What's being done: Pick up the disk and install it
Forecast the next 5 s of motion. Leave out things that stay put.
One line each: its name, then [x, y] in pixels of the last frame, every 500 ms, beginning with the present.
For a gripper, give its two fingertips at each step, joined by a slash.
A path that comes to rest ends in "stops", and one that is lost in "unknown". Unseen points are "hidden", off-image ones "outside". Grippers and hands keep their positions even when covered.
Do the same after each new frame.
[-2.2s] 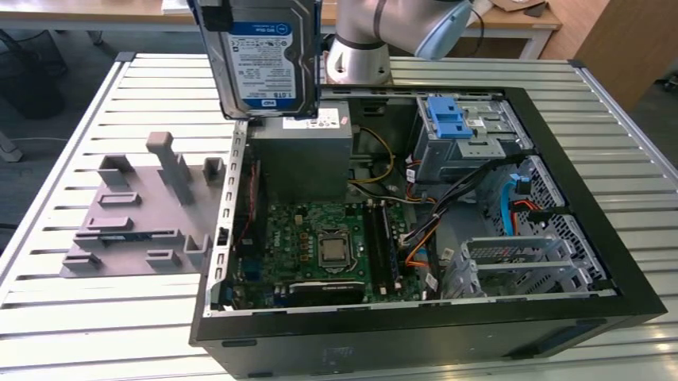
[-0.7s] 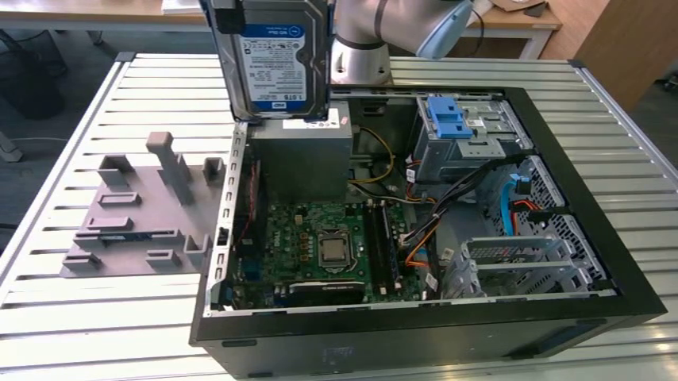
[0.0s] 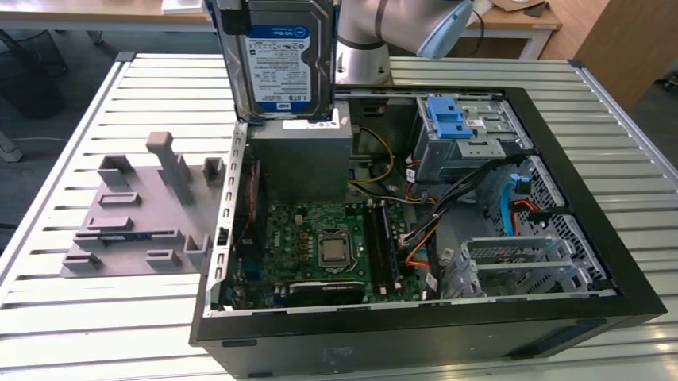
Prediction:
hard disk in blue caddy: [279, 52] [283, 53] [289, 53] [297, 54] [304, 55] [311, 56] [317, 57] [324, 57] [331, 57] [337, 58] [343, 59]
gripper: [242, 17]/[239, 32] [247, 17]/[244, 33] [252, 18]/[249, 34] [260, 19]/[257, 35] [267, 20]/[265, 36] [274, 21]/[272, 37] [281, 21]/[280, 37] [288, 21]/[287, 37] [295, 22]/[294, 37] [301, 22]/[301, 38] [307, 22]/[307, 38]

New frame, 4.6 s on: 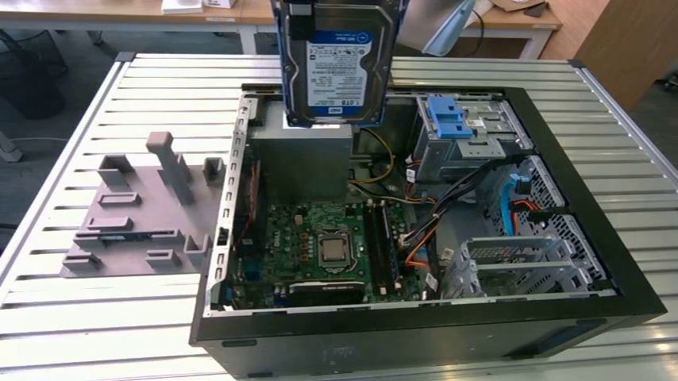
hard disk in blue caddy: [338, 58] [344, 59] [349, 60] [351, 62] [352, 64] [358, 66] [364, 67] [370, 67] stops
gripper: [302, 22]/[302, 38] [308, 22]/[308, 38] [312, 23]/[313, 39] [315, 25]/[315, 41] [317, 28]/[317, 44] [318, 30]/[317, 46] [329, 30]/[328, 47] [335, 31]/[335, 48] stops

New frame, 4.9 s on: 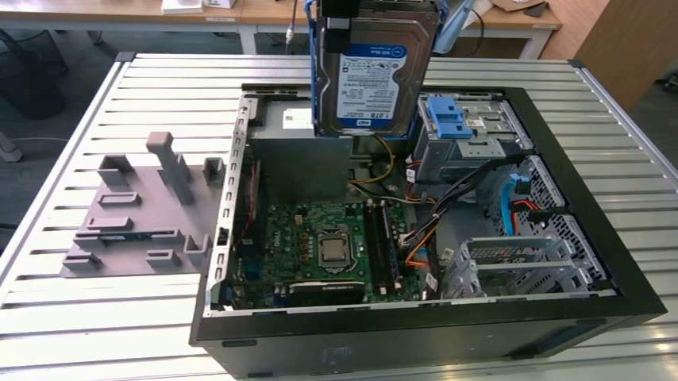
hard disk in blue caddy: [372, 69] [372, 70] [373, 72] [374, 76] [376, 80] [378, 84] [386, 87] [392, 89] [394, 94] [397, 98] [402, 104]
gripper: [336, 33]/[336, 50] [336, 35]/[337, 52] [337, 37]/[337, 54] [337, 40]/[337, 57] [338, 46]/[338, 64] [339, 50]/[339, 68] [351, 51]/[352, 70] [355, 53]/[356, 72] [356, 57]/[357, 76] [357, 63]/[358, 82] [361, 68]/[363, 87]

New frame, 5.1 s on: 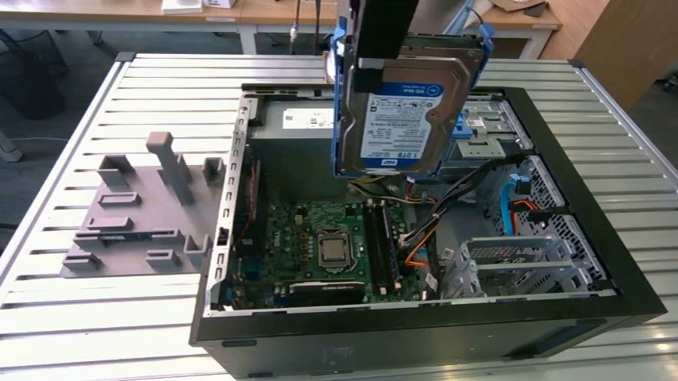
hard disk in blue caddy: [403, 105] [410, 106] [415, 107] [417, 112] [419, 117] [425, 121] [433, 125] [440, 132] [446, 136] stops
gripper: [363, 69]/[365, 88] [376, 71]/[378, 90] [376, 71]/[379, 91] [378, 75]/[380, 95] [380, 81]/[383, 103] [385, 85]/[388, 107] [393, 88]/[397, 110] [398, 93]/[402, 116] [403, 102]/[408, 126] stops

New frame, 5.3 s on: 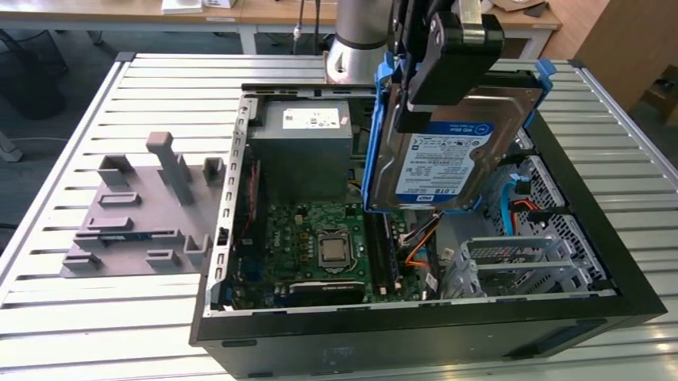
hard disk in blue caddy: [447, 139] [447, 139] [447, 139] [449, 143] [456, 148] [472, 153] [476, 157] [477, 160] [479, 163] [481, 167] [485, 168]
gripper: [404, 103]/[409, 127] [404, 103]/[409, 127] [404, 103]/[409, 127] [405, 105]/[409, 129] [408, 114]/[413, 139] [427, 118]/[434, 144] [435, 126]/[441, 152] [437, 133]/[444, 159] stops

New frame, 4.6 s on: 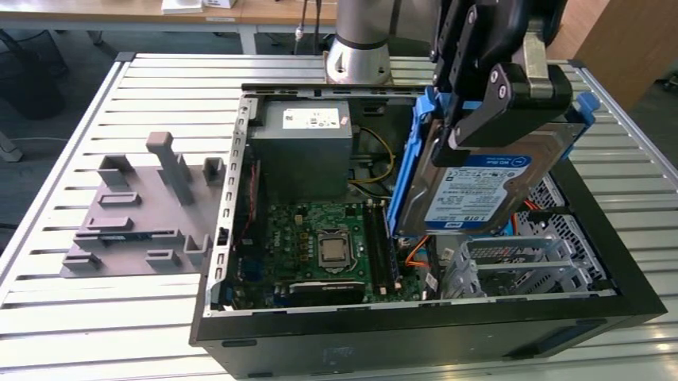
hard disk in blue caddy: [481, 167] [486, 168] [492, 168] [496, 170] [501, 173] [506, 174] [511, 176] [514, 176] [517, 176] [520, 177] [522, 177]
gripper: [438, 133]/[445, 159] [442, 133]/[450, 160] [451, 133]/[459, 160] [453, 136]/[461, 162] [458, 139]/[467, 166] [466, 141]/[475, 168] [467, 142]/[476, 169] [467, 142]/[476, 169] [468, 142]/[477, 169] [472, 143]/[482, 170] [482, 144]/[491, 170]

